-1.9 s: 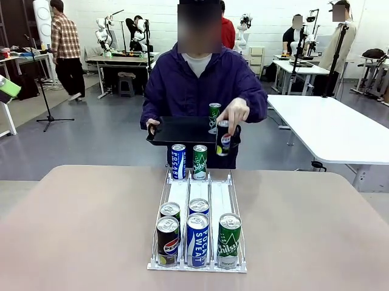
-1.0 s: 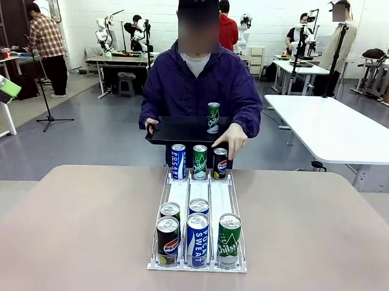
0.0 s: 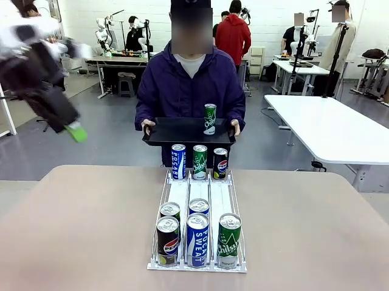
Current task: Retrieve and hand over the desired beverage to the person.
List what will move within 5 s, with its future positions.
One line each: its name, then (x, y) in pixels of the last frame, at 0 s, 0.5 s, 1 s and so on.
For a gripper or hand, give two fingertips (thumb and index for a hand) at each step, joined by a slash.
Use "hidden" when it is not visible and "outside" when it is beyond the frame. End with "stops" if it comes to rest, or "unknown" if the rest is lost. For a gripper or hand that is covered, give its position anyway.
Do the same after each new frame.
green Chilsung cider can: (210, 119) (211, 120) (213, 118) (217, 115) (220, 112) stops
black serving tray: (189, 132) (190, 133) (193, 129) (196, 127) (199, 125) stops
hand on the left: (155, 124)/(148, 133) (156, 125)/(150, 135) (157, 122)/(151, 131) (162, 120)/(156, 129) (166, 118)/(159, 127) outside outside outside outside outside outside
hand on the right: (233, 122)/(235, 136) (234, 123)/(237, 137) (236, 120)/(238, 135) (239, 117)/(241, 132) (242, 114)/(244, 130) stops
robot's left gripper: (86, 142)/(67, 135) (154, 163)/(120, 161) (160, 166)/(125, 165) (160, 166)/(125, 165) (173, 201)/(137, 201) (177, 215)/(142, 215) (181, 225)/(146, 222) stops

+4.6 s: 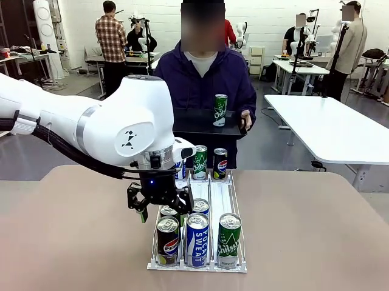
black Pepsi can: (168, 241) (167, 241) (166, 241) (165, 241) (164, 240) (164, 238) (151, 185) (151, 147) stops
black Pepsi can: (170, 226) (170, 226) (170, 226) (170, 226) (170, 226) (170, 227) (168, 241) stops
green Chilsung cider can: (220, 110) (220, 111) (220, 111) (221, 111) (221, 111) (221, 111) (222, 110) (226, 107) (226, 116) (226, 124) (226, 132)
black serving tray: (200, 123) (200, 123) (200, 123) (200, 124) (200, 124) (200, 124) (201, 122) (204, 121) (201, 131) (199, 141) (196, 151)
hand on the left: outside outside outside outside outside outside outside (155, 110)/(151, 120) (148, 118)/(147, 131) (142, 125)/(142, 141) (135, 132)/(137, 152)
hand on the right: (243, 113)/(245, 129) (243, 113)/(245, 129) (243, 113)/(245, 130) (243, 113)/(245, 130) (243, 113)/(245, 130) (243, 113)/(246, 129) (244, 112)/(247, 128) (251, 107)/(252, 125) (252, 114)/(253, 135) (253, 120)/(254, 145) (255, 127)/(255, 155)
robot's left gripper: (181, 224)/(148, 220) (181, 227)/(147, 224) (178, 229)/(145, 226) (167, 233)/(154, 232) (165, 233)/(162, 233) (174, 230)/(152, 228) (163, 177)/(138, 174) (162, 138)/(137, 137) (161, 135)/(137, 134) stops

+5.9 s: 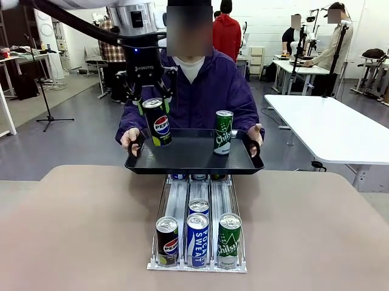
black Pepsi can: (157, 122) (158, 124) (160, 132) (160, 137) (161, 139) (163, 139) (166, 125) (168, 112) (181, 109) (226, 109) (269, 108)
green Chilsung cider can: (223, 133) (225, 132) (225, 130) (224, 130) (226, 131) (227, 131) (226, 119) (222, 108) (230, 104) (260, 99) (275, 96)
black serving tray: (194, 152) (196, 151) (196, 149) (194, 149) (196, 149) (198, 149) (199, 135) (198, 122) (208, 119) (243, 116) (267, 112)
hand on the left: (135, 132)/(136, 153) (137, 130)/(137, 150) (138, 128)/(137, 148) (138, 127)/(137, 147) (140, 128)/(139, 148) (142, 128)/(141, 148) (146, 117)/(145, 133) (152, 106)/(150, 121) (159, 107)/(159, 119) (200, 110)/(205, 124) (248, 113)/(253, 123)
hand on the right: (258, 126)/(253, 155) (258, 125)/(254, 154) (258, 124)/(255, 153) (255, 124)/(254, 153) (254, 126)/(255, 154) (253, 126)/(256, 153) (250, 116)/(252, 141) (244, 108)/(246, 127) (249, 107)/(253, 122) (267, 101)/(278, 114) (266, 96)/(275, 101)
robot's left gripper: (166, 114)/(145, 115) (167, 115)/(148, 116) (170, 123)/(151, 123) (169, 129)/(151, 128) (175, 126)/(146, 124) (175, 125)/(146, 124) (169, 115)/(138, 110) (135, 140)/(104, 130) (127, 146)/(97, 138) stops

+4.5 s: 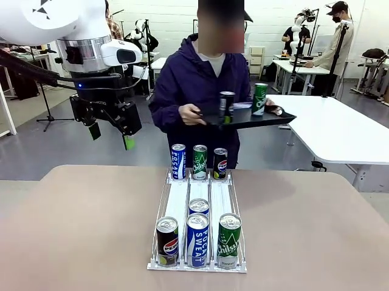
black Pepsi can: (226, 109) (269, 108) (301, 109) (328, 116) (347, 127) (356, 133) stops
green Chilsung cider can: (260, 99) (275, 96) (285, 96) (300, 102) (317, 112) (327, 119) stops
black serving tray: (243, 116) (267, 112) (287, 111) (309, 118) (327, 129) (337, 135) stops
hand on the left: (200, 110)/(205, 124) (248, 113)/(253, 123) (288, 117)/(292, 125) (321, 127)/(323, 132) (343, 139)/(344, 145) (353, 146)/(356, 152) stops
hand on the right: (267, 101)/(278, 114) (266, 96)/(275, 101) (266, 95)/(278, 99) (284, 103)/(293, 107) (300, 110)/(308, 114) (309, 113)/(317, 119) (310, 114)/(317, 119) (310, 114)/(317, 119) (312, 114)/(317, 119) stops
robot's left gripper: (129, 148)/(99, 139) (129, 148)/(98, 139) (127, 145)/(97, 136) (74, 135)/(60, 126) (35, 133)/(27, 127) (27, 132)/(18, 126) (28, 132)/(18, 126) (27, 131)/(17, 125) (20, 102)/(11, 102) stops

